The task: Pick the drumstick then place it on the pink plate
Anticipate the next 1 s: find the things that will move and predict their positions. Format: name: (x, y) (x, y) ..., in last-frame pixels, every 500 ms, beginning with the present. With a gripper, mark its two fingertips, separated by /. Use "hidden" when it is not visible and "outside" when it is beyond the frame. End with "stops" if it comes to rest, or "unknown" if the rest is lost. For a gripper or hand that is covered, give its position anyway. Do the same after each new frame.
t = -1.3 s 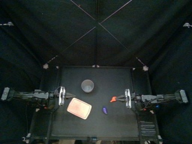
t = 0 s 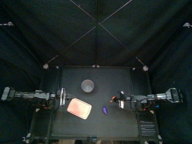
right gripper: (113, 100)/(113, 101) (112, 98)/(111, 104) (111, 97)/(111, 105)

